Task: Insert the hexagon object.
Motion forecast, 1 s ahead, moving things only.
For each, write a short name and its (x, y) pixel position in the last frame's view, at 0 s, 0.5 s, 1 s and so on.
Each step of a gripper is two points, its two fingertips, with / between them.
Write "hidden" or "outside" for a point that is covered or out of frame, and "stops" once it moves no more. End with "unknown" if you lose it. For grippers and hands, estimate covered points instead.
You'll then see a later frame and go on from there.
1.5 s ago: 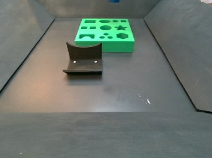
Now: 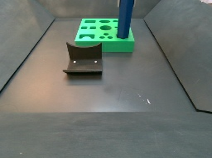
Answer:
blue hexagonal peg: (125, 16) (129, 19) (131, 23)
green shape-sorting board: (105, 35) (108, 35) (110, 35)
robot gripper: (118, 7)/(134, 7) (122, 14)/(137, 14) (124, 21)/(139, 21)

